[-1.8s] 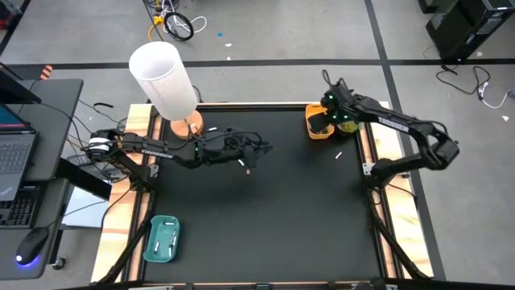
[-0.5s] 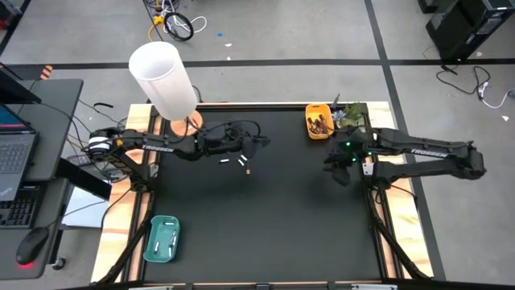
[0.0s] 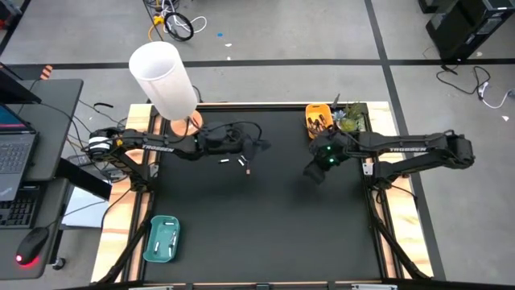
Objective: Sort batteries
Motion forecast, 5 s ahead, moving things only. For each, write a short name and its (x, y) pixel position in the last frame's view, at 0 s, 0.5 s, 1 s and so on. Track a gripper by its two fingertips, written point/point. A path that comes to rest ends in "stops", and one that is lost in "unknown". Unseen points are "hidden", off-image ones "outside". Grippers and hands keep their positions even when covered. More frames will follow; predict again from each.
left gripper: (270, 146)/(270, 143) (271, 148)/(270, 146) (269, 152)/(268, 149) (266, 155)/(266, 153) (266, 154)/(265, 151) (266, 150)/(265, 147) (266, 148)/(264, 146) (265, 149)/(263, 147) (264, 150)/(262, 148) (263, 151)/(262, 148) (262, 155)/(260, 153)
right gripper: (304, 170)/(307, 176) (315, 160)/(318, 166) (321, 162)/(325, 168) (327, 164)/(331, 171) (331, 161)/(336, 168) (333, 155)/(340, 161) (334, 153)/(341, 158) (335, 154)/(340, 157) (334, 153)/(338, 156) (321, 152)/(325, 155) (292, 148)/(293, 152)

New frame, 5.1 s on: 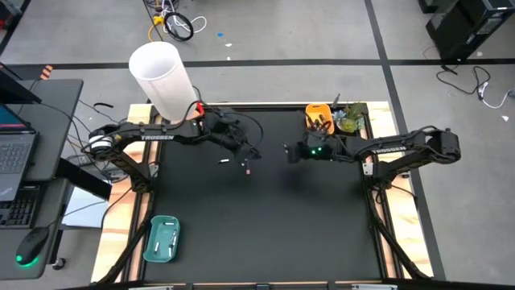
white and black battery: (285, 147) (270, 141) (270, 141) (269, 140) (267, 141) (266, 142) (266, 141) (257, 139) (206, 175) hidden hidden
left gripper: (261, 157)/(260, 155) (268, 144)/(267, 141) (269, 137)/(268, 133) (269, 136)/(269, 132) (271, 135)/(270, 132) (271, 135)/(271, 132) (271, 135)/(271, 132) (263, 133)/(263, 130) (215, 169)/(216, 167) (187, 184)/(190, 182) (172, 221)/(175, 220)
right gripper: (284, 147)/(285, 151) (270, 140)/(270, 143) (269, 140)/(269, 143) (268, 139)/(268, 141) (267, 139)/(267, 142) (265, 139)/(266, 143) (265, 137)/(266, 142) (272, 131)/(274, 135) (282, 137)/(283, 141) (283, 153)/(282, 158) (284, 165)/(283, 171)

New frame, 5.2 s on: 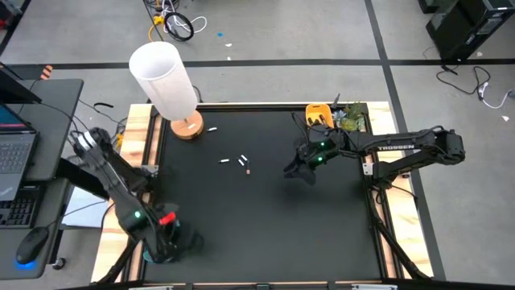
left gripper: (169, 242)/(172, 241) (165, 240)/(169, 240) (161, 239)/(165, 239) (158, 238)/(162, 238) (159, 239)/(166, 237) (180, 225)/(187, 222) (208, 194)/(214, 190) (214, 172)/(221, 168) (214, 162)/(222, 159) (210, 152)/(220, 150) (207, 141)/(217, 139)
right gripper: (284, 169)/(285, 176) (283, 169)/(284, 175) (282, 169)/(283, 175) (282, 168)/(282, 175) (281, 164)/(282, 171) (280, 160)/(282, 165) (280, 155)/(282, 160) (279, 149)/(281, 154) (280, 144)/(281, 148) (281, 140)/(282, 144) (281, 137)/(282, 142)

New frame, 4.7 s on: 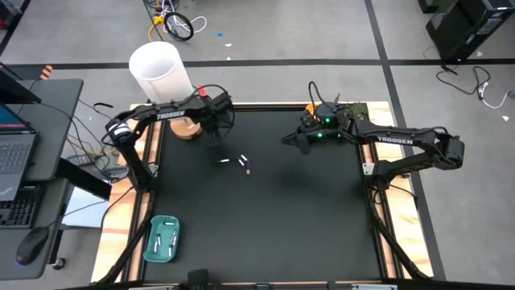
left gripper: (208, 146)/(218, 144) (206, 138)/(216, 136) (207, 135)/(216, 131) (210, 133)/(213, 129) (215, 133)/(218, 129) (222, 133)/(225, 129) (216, 158)/(219, 155) (190, 206)/(193, 203) (167, 235)/(171, 233) (163, 237)/(167, 236) (161, 234)/(165, 233)
right gripper: (281, 139)/(282, 143) (281, 137)/(282, 141) (280, 135)/(282, 140) (280, 135)/(282, 140) (280, 135)/(282, 140) (280, 136)/(282, 141) (281, 142)/(282, 146) (282, 148)/(284, 152) stops

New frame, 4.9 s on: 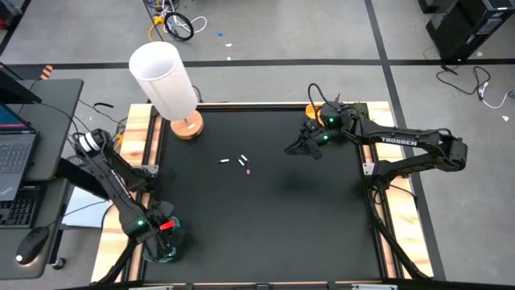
left gripper: (161, 234)/(165, 234) (160, 233)/(166, 233) (168, 226)/(175, 224) (190, 208)/(197, 205) (212, 190)/(219, 186) (215, 182)/(222, 177) (217, 173)/(225, 169) (219, 170)/(227, 164) (222, 169)/(229, 163) (224, 169)/(232, 164) (225, 172)/(232, 167)
right gripper: (284, 150)/(286, 154) (284, 150)/(286, 154) (284, 151)/(286, 155) (283, 154)/(285, 159) (282, 157)/(284, 162) (281, 153)/(283, 158) (281, 150)/(283, 155) (277, 148)/(278, 153) (270, 149)/(271, 154) (266, 156)/(266, 161) (264, 161)/(265, 166)

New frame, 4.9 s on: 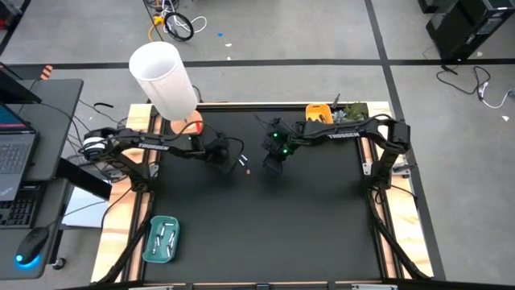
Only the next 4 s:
left gripper: (225, 173)/(233, 168) (224, 169)/(229, 163) (222, 165)/(225, 160) (227, 162)/(230, 158) (231, 166)/(233, 162) (201, 205)/(204, 201) (174, 237)/(178, 234) (164, 244)/(168, 242) (161, 241)/(165, 239)
right gripper: (264, 161)/(265, 166) (264, 161)/(265, 166) (264, 160)/(264, 165) (264, 152)/(265, 157) (271, 142)/(272, 147) (285, 139)/(286, 145) (293, 138)/(295, 143) stops

